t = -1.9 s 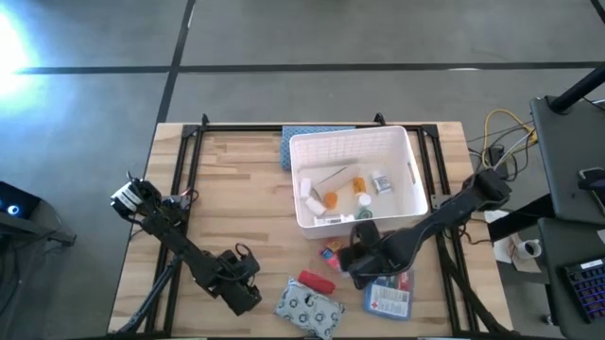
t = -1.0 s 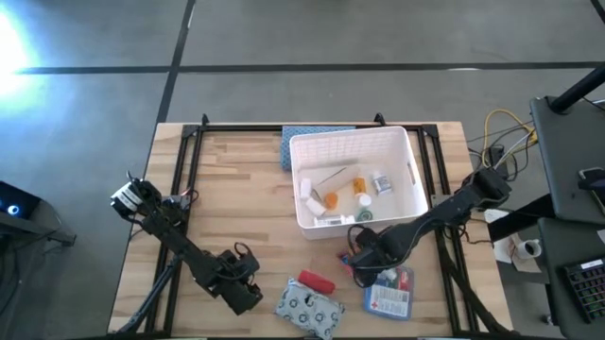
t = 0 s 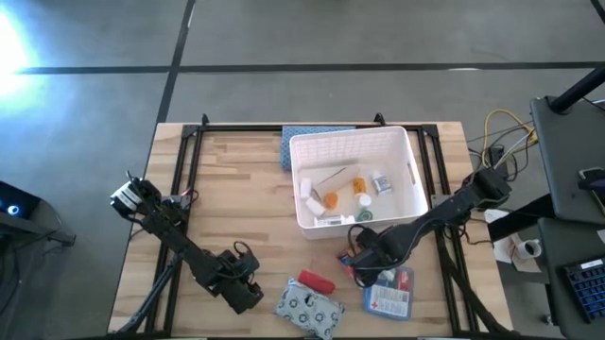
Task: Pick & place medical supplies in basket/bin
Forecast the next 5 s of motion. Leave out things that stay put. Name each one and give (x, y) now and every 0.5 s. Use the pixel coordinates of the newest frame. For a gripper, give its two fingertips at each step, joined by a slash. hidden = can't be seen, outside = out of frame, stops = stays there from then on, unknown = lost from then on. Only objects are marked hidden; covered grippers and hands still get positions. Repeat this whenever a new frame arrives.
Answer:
small white package: (379, 269) (369, 265) (349, 233) (359, 183) (351, 194) (345, 202) stops
robot's right gripper: (376, 264)/(381, 259) (368, 267)/(369, 266) (345, 209)/(346, 208) (354, 175)/(367, 165) (376, 227)/(386, 213) (386, 264)/(393, 249) (389, 292)/(389, 275) (378, 313)/(379, 290) (370, 317)/(372, 292) (359, 299)/(360, 277) (352, 290)/(354, 268)

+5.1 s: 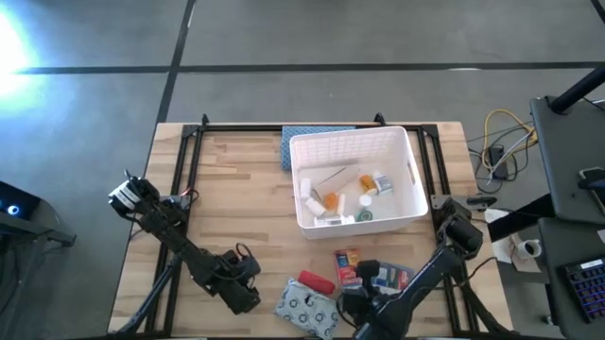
red bandage box: (350, 270) (350, 270) (349, 265) (346, 258) (349, 273) (354, 288) stops
robot's right gripper: (352, 291)/(354, 268) (352, 294)/(354, 272) (350, 284)/(353, 265) (347, 270)/(348, 264) (348, 267)/(348, 267) (367, 228)/(367, 228) (365, 276)/(367, 269) (370, 312)/(368, 293) (371, 311)/(369, 295) (359, 322)/(357, 307) (355, 319)/(353, 305)

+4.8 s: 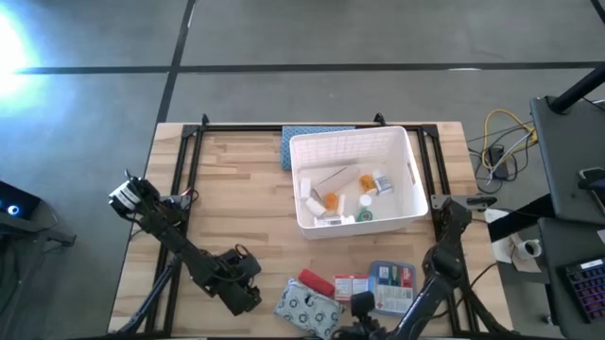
red bandage box: (354, 288) (354, 288) (354, 278) (340, 260) (342, 205) (346, 187) (347, 192) stops
robot's right gripper: (355, 321)/(354, 305) (357, 309)/(355, 296) (358, 289)/(356, 278) (347, 267)/(347, 262) (345, 240)/(345, 240) (354, 166)/(358, 163) (341, 208)/(349, 195) (340, 297)/(346, 285) (319, 291)/(326, 282) (308, 291)/(313, 280) (317, 274)/(321, 268)

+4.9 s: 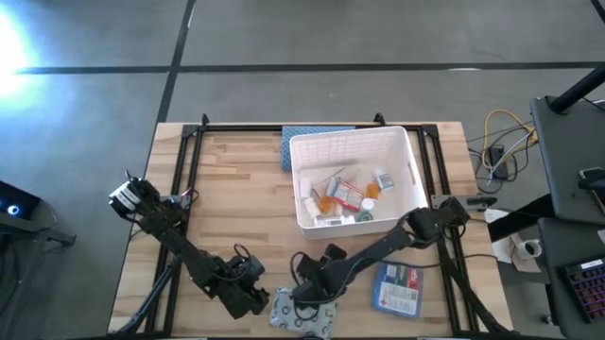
red bandage roll: hidden (314, 236) (321, 193) (317, 200) stops
grey patterned pouch: (303, 313) (303, 313) (303, 313) (303, 313) (303, 313) (303, 313) (305, 313) (323, 305) stops
robot's left gripper: (259, 280)/(269, 295) (258, 281)/(268, 295) (259, 281)/(269, 296) (263, 287)/(272, 302) (265, 305)/(272, 320) (255, 320)/(265, 332) (270, 323)/(280, 334) (290, 293)/(301, 303) (288, 304)/(299, 314) (293, 307)/(303, 317) (296, 299)/(307, 309)
robot's right gripper: (317, 276)/(322, 268) (303, 266)/(305, 264) (322, 182)/(332, 174) (334, 207)/(346, 194) (337, 307)/(347, 296) (316, 288)/(327, 279) (314, 283)/(324, 274) (320, 289)/(329, 279) (327, 278)/(337, 269) (326, 295)/(335, 287) (328, 286)/(337, 277)

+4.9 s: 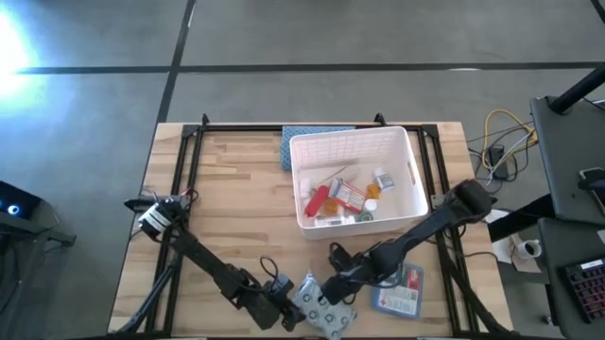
grey patterned pouch: (324, 306) (324, 306) (324, 306) (324, 305) (325, 303) (325, 301) (326, 300) (324, 292) (318, 253) (317, 179) (336, 191)
robot's left gripper: (296, 302)/(306, 313) (297, 292)/(308, 303) (298, 291)/(308, 301) (298, 289)/(309, 300) (299, 288)/(310, 299) (299, 288)/(310, 299) (301, 289)/(311, 299) (301, 285)/(312, 296) (296, 247)/(304, 261) (295, 180)/(306, 194) (301, 193)/(312, 210)
robot's right gripper: (327, 288)/(336, 280) (330, 290)/(339, 282) (325, 300)/(331, 294) (321, 302)/(326, 291) (321, 303)/(327, 293) (322, 293)/(327, 285) (329, 285)/(330, 284) (327, 283)/(327, 283) (319, 257)/(319, 257) (327, 189)/(327, 189) (343, 188)/(344, 187)

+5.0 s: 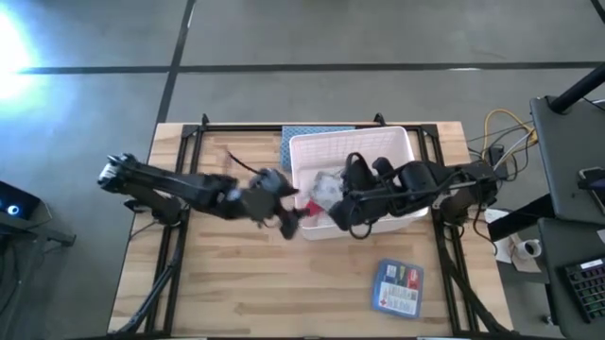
grey patterned pouch: (336, 191) (343, 194) (350, 197) stops
blue first aid kit: (398, 288) (398, 288) (398, 288) (396, 288) (366, 289) (325, 295) (317, 297) (315, 297) (312, 297) (307, 298) (299, 300)
robot's left gripper: (301, 193)/(312, 210) (274, 233)/(283, 253) (276, 266)/(284, 282) (277, 270)/(284, 285) (277, 270)/(284, 284) (267, 281)/(277, 292) (282, 300)/(291, 309) (285, 290)/(296, 301) (278, 290)/(289, 301) (271, 291)/(283, 303) (265, 291)/(277, 302)
robot's right gripper: (343, 188)/(344, 187) (364, 258)/(371, 249) (409, 295)/(419, 291) (436, 298)/(440, 296) (409, 278)/(411, 276) (362, 273)/(364, 271) (346, 292)/(349, 289) (334, 292)/(341, 287) (332, 292)/(338, 287) (331, 293)/(337, 289) (316, 301)/(322, 297)

